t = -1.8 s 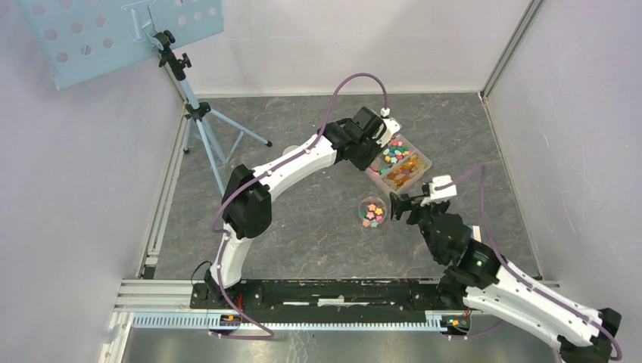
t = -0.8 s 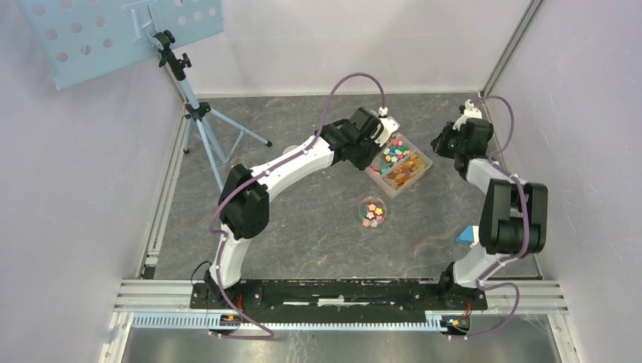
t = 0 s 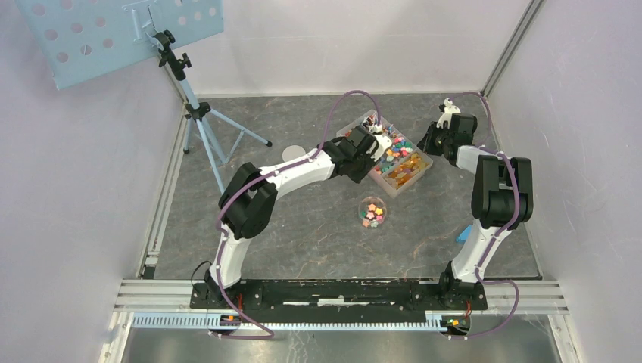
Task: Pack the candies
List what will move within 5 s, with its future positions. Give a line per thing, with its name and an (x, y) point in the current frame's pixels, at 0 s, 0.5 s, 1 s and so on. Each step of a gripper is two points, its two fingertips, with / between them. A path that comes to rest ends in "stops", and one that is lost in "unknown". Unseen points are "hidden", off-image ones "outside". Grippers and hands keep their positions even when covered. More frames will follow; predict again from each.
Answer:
clear plastic scoop: (384, 168) (380, 165) (374, 163) (365, 163) (359, 172) (358, 190) (356, 208) stops
robot's left gripper: (357, 171)/(362, 176) (352, 174)/(356, 179) (345, 170)/(349, 175) (338, 171)/(342, 176) (331, 182)/(335, 187) (329, 202)/(334, 207) (326, 216)/(330, 222) stops
robot's right gripper: (419, 145)/(422, 145) (420, 146)/(423, 147) (423, 138)/(426, 138) (411, 137)/(431, 138) (387, 154)/(407, 151) (389, 163)/(412, 158) (393, 166)/(418, 160) (394, 170)/(418, 164) stops

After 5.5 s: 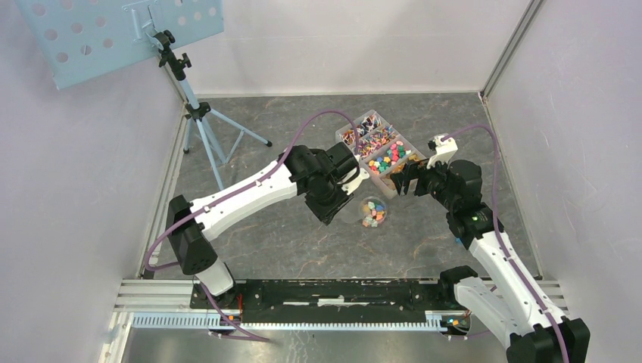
clear plastic scoop: (356, 211) (356, 208) (364, 174) (374, 160) (379, 163) (380, 166) (376, 166) stops
robot's left gripper: (323, 217)/(328, 223) (325, 213)/(330, 219) (335, 184)/(341, 189) (347, 168)/(353, 172) (353, 167)/(358, 172) (350, 175)/(355, 180) (347, 163)/(353, 168) (349, 153)/(356, 160) (352, 155)/(357, 160) (355, 149)/(360, 153) (364, 145)/(369, 149)
robot's right gripper: (392, 174)/(416, 167) (391, 174)/(416, 167) (401, 159)/(429, 155) (386, 150)/(402, 144) (368, 178)/(383, 156) (353, 172)/(358, 162) (351, 161)/(354, 157) (352, 160)/(356, 155) (352, 162)/(359, 154) (377, 172)/(406, 158) (386, 180)/(415, 170)

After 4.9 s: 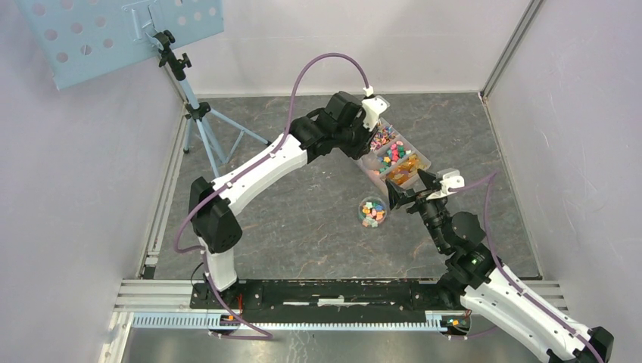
robot's left gripper: (363, 146)/(368, 150) (368, 147)/(372, 152) (371, 148)/(375, 153) (367, 152)/(372, 157) (360, 163)/(364, 168) stops
robot's right gripper: (386, 179)/(416, 169) (391, 178)/(421, 170) (393, 177)/(423, 171) (392, 178)/(422, 171) (393, 171)/(424, 168) (420, 152)/(446, 154) (435, 142)/(448, 144) (427, 146)/(434, 147) stops

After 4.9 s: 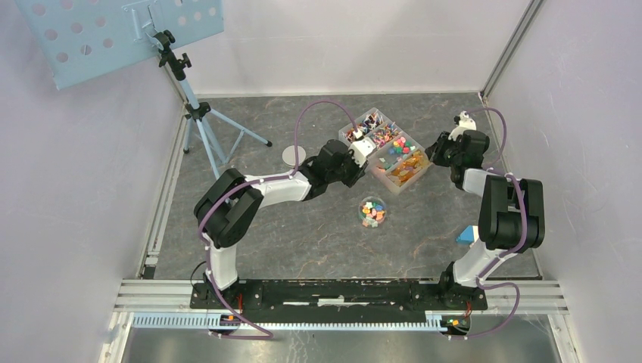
clear plastic scoop: (384, 164) (383, 162) (376, 158) (369, 156) (355, 177) (352, 196) (355, 203) (357, 205) (357, 207) (357, 207) (356, 202)
green star candy: (395, 152) (389, 159) (379, 157) (369, 158) (355, 182) (351, 201) (354, 206) (357, 208) (360, 210) hidden hidden
robot's left gripper: (359, 167)/(363, 172) (356, 170)/(360, 175) (351, 171)/(356, 175) (341, 167)/(345, 172) (321, 191)/(326, 196) (319, 209)/(324, 213) (323, 210)/(328, 214) (325, 210)/(330, 214) (326, 211)/(331, 215) (328, 211)/(333, 215) (326, 205)/(331, 210)
robot's right gripper: (427, 150)/(431, 151) (427, 149)/(431, 150) (427, 147)/(431, 148) (427, 139)/(432, 140) (400, 162)/(405, 161) (381, 177)/(384, 176) (365, 189)/(368, 188) (364, 197)/(367, 195) (363, 202)/(366, 201) (362, 203)/(365, 201) (361, 196)/(371, 190)

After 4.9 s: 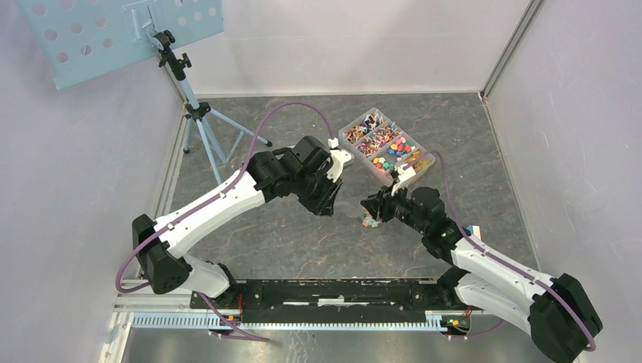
clear plastic scoop: (357, 206) (347, 176) (349, 146) (361, 153) (365, 160) (365, 162) (365, 164) (365, 164) (352, 153) (349, 136) (349, 126)
robot's left gripper: (326, 208)/(331, 212) (318, 186)/(324, 190) (324, 151)/(330, 155) (339, 156)/(344, 160) (341, 164)/(345, 168) (339, 161)/(346, 167) (345, 153)/(351, 158) (349, 154)/(354, 157) (335, 140)/(340, 144) (336, 117)/(341, 121) (337, 113)/(341, 118)
robot's right gripper: (361, 201)/(368, 197) (377, 164)/(406, 157) (397, 160)/(424, 156) (365, 165)/(382, 143) (350, 165)/(354, 156) (349, 166)/(352, 161) (348, 164)/(352, 158) (351, 162)/(355, 157) (365, 167)/(391, 148) (395, 152)/(424, 147) (420, 145)/(444, 149)

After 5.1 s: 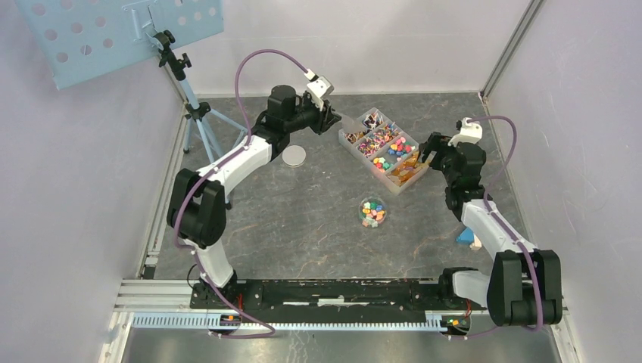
robot's left gripper: (337, 113)/(341, 117) (336, 117)/(340, 121) (334, 118)/(338, 123) (333, 127)/(337, 132) (332, 130)/(336, 135) (328, 138)/(332, 143) (327, 140)/(331, 144) (328, 142)/(332, 147) (327, 145)/(331, 149) (325, 140)/(329, 144) (319, 135)/(323, 139)
robot's right gripper: (421, 145)/(445, 149) (420, 149)/(441, 152) (415, 154)/(436, 157) (412, 159)/(430, 162) (412, 160)/(429, 164) (411, 160)/(428, 164) (412, 160)/(428, 163) (412, 160)/(428, 163) (412, 160)/(428, 163) (412, 159)/(427, 162) (410, 145)/(424, 147)

